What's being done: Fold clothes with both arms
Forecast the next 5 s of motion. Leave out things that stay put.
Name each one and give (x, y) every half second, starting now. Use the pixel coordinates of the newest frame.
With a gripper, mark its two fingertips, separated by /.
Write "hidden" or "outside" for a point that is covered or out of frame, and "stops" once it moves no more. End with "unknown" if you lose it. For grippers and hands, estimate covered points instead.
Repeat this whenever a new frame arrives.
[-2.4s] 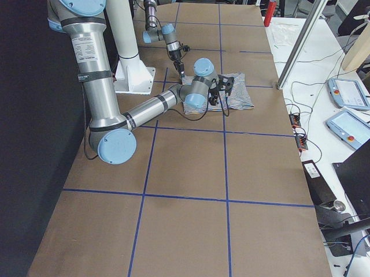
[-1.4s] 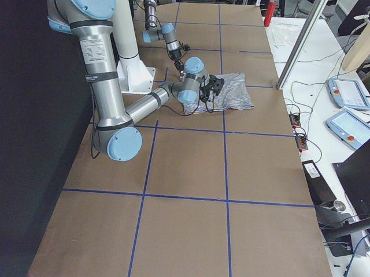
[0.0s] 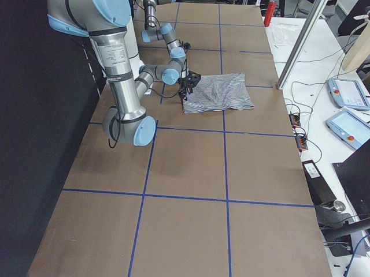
striped garment: (217, 93) (217, 93) (217, 93) (217, 93) (217, 93) (216, 92) (205, 90) (204, 90) (206, 91) (208, 92) (210, 93)
robot's left gripper: (187, 76)/(187, 76) (187, 76)/(187, 76) (187, 76)/(187, 76) (187, 76)/(187, 76) (187, 76)/(187, 76) (185, 70)/(185, 70) (177, 53)/(177, 53) (182, 50)/(182, 50) (199, 57)/(199, 57) (210, 67)/(210, 67) (217, 70)/(218, 70)
robot's right gripper: (191, 93)/(186, 100) (192, 97)/(187, 103) (191, 99)/(187, 105) (190, 100)/(187, 105) (189, 103)/(189, 104) (190, 94)/(190, 94) (183, 76)/(183, 76) (187, 77)/(186, 77) (202, 81)/(202, 81) (214, 88)/(213, 89) (221, 94)/(220, 95)

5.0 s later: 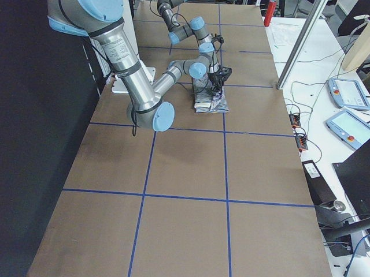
robot's left gripper: (218, 70)/(218, 70) (222, 72)/(222, 72) (223, 74)/(224, 75) (222, 67)/(223, 72) (223, 62)/(222, 67) stops
robot's right gripper: (221, 94)/(221, 95) (226, 95)/(225, 96) (227, 96)/(227, 97) (230, 86)/(227, 94) (221, 78)/(219, 88) (214, 78)/(214, 87) (210, 81)/(211, 89) (214, 86)/(215, 94) (226, 86)/(227, 93) (239, 84)/(240, 92) (239, 76)/(240, 84)

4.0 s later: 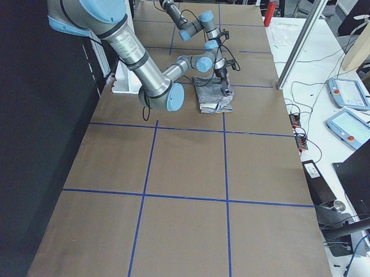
robot's right gripper: (227, 86)/(228, 93) (240, 84)/(240, 91) (239, 76)/(240, 84) (231, 80)/(232, 89) (229, 84)/(230, 93) (226, 91)/(228, 100) (221, 94)/(224, 103) (223, 95)/(226, 103) (230, 99)/(232, 107) (240, 100)/(242, 108) (248, 96)/(251, 106)

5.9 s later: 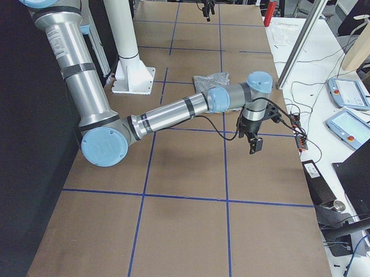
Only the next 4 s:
robot's left gripper: (213, 17)/(209, 23) outside/(212, 3) outside/(208, 0) outside/(202, 3) outside/(205, 2) stops
robot's right gripper: (241, 138)/(251, 153) (208, 182)/(214, 202) (193, 190)/(196, 212) stops

